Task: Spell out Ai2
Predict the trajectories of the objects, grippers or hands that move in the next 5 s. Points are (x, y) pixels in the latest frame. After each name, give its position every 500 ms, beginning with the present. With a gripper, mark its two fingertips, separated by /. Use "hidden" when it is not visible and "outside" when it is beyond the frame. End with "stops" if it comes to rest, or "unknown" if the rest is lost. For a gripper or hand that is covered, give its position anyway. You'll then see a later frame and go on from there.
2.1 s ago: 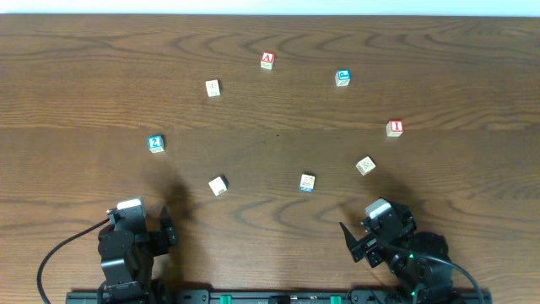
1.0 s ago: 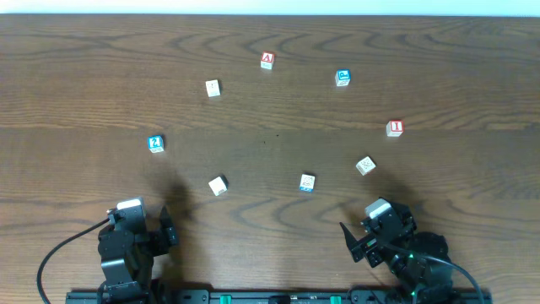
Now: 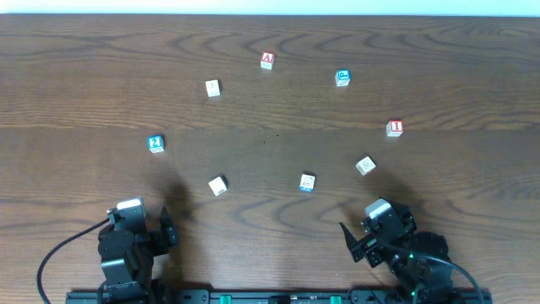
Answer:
robot's right gripper: (342, 224)/(379, 200) (343, 224)/(380, 200) (340, 206)/(376, 194) (369, 172)/(401, 175) (404, 127)/(439, 145) (398, 97)/(433, 104) (385, 114)/(418, 116) (383, 125)/(414, 125) (385, 128)/(409, 128) (389, 129)/(404, 129) (390, 129)/(402, 129)

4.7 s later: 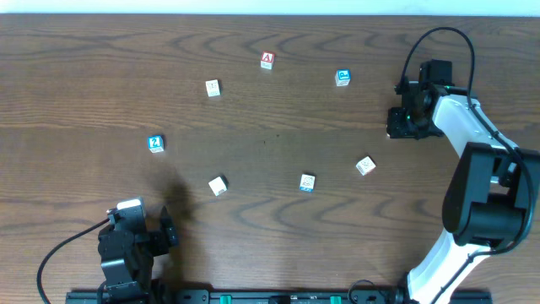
red letter I block: (395, 127) (390, 127) hidden hidden hidden hidden hidden hidden hidden hidden (278, 133)
robot's right gripper: (389, 129)/(403, 129) (390, 129)/(400, 129) (333, 85)/(342, 83) (276, 115)/(286, 114) (274, 133)/(284, 133) (274, 134)/(283, 134) (275, 132)/(284, 133) (273, 133)/(284, 134) (272, 133)/(286, 135) (265, 114)/(288, 115) (256, 27)/(297, 26)

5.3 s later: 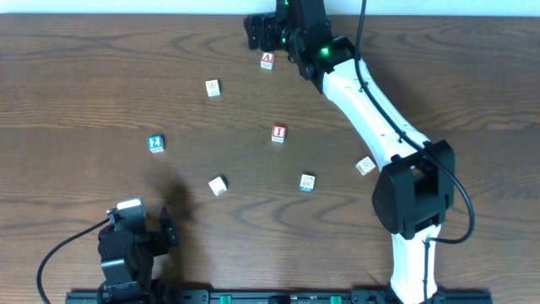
robot's right gripper: (244, 18)/(278, 12) (243, 51)/(274, 43) (246, 43)/(275, 39) (251, 57)/(277, 55) (253, 64)/(277, 61) (258, 63)/(274, 61) (260, 64)/(274, 63) (262, 66)/(274, 65) (255, 61)/(279, 59) (257, 54)/(279, 55) (257, 56)/(279, 57)

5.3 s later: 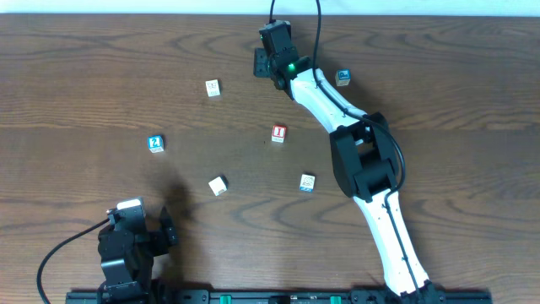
robot's right gripper: (259, 58)/(278, 59) (263, 62)/(277, 63) (265, 62)/(275, 62) (266, 63)/(275, 63) (261, 76)/(270, 75) (245, 86)/(264, 84) (245, 84)/(268, 83) (244, 68)/(267, 72) (250, 72)/(267, 75) (257, 74)/(266, 76) (258, 76)/(267, 77)

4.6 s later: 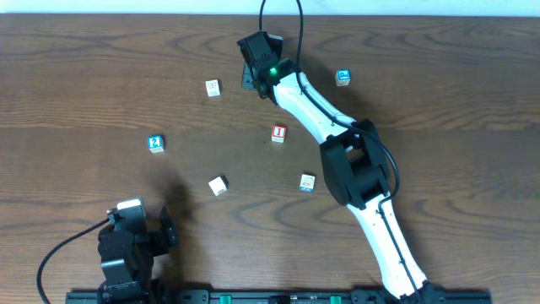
robot's right gripper: (257, 74)/(266, 76) (260, 78)/(269, 78) (250, 71)/(261, 72) (243, 94)/(254, 96) (242, 125)/(251, 126) (244, 130)/(253, 131) (254, 133)/(263, 134) (257, 131)/(266, 132) (255, 131)/(270, 133) (255, 119)/(272, 122) (252, 105)/(252, 105)

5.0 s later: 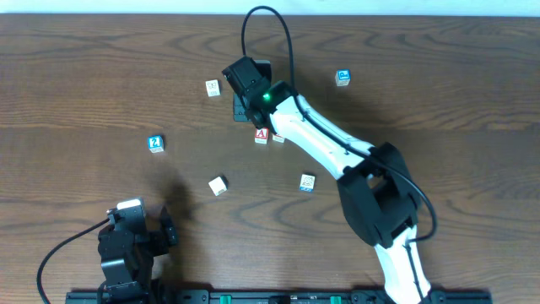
robot's right gripper: (252, 105)/(252, 105) (243, 126)/(243, 126) (249, 139)/(249, 139) (253, 139)/(253, 139) (256, 135)/(256, 135) (258, 137)/(258, 137) (255, 133)/(255, 133) (255, 133)/(255, 133) (316, 87)/(316, 87) (411, 116)/(411, 116) (406, 173)/(429, 181)

